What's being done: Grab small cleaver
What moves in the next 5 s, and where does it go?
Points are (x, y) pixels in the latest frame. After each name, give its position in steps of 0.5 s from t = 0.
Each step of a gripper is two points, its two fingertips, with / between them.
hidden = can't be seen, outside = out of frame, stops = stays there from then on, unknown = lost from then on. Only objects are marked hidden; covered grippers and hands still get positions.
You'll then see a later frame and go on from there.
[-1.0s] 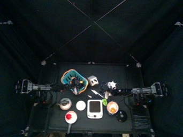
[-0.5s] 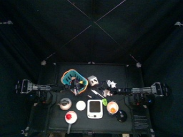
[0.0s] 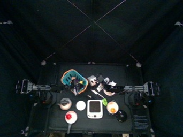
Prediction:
robot's left gripper: (85, 85)/(85, 87) (86, 85)/(86, 87) (91, 78)/(91, 79) (92, 79)/(93, 80) (93, 79)/(93, 80) (92, 80)/(93, 81) (92, 80)/(93, 81) (92, 80)/(93, 81) (91, 79)/(92, 80) (94, 79)/(95, 80) (95, 79)/(96, 80)
robot's right gripper: (95, 83)/(98, 79) (94, 81)/(97, 79) (95, 80)/(96, 79) (95, 81)/(96, 79) (95, 80)/(96, 79) (95, 80)/(96, 79) (97, 79)/(99, 78) (100, 78)/(101, 78) (99, 80)/(100, 79) stops

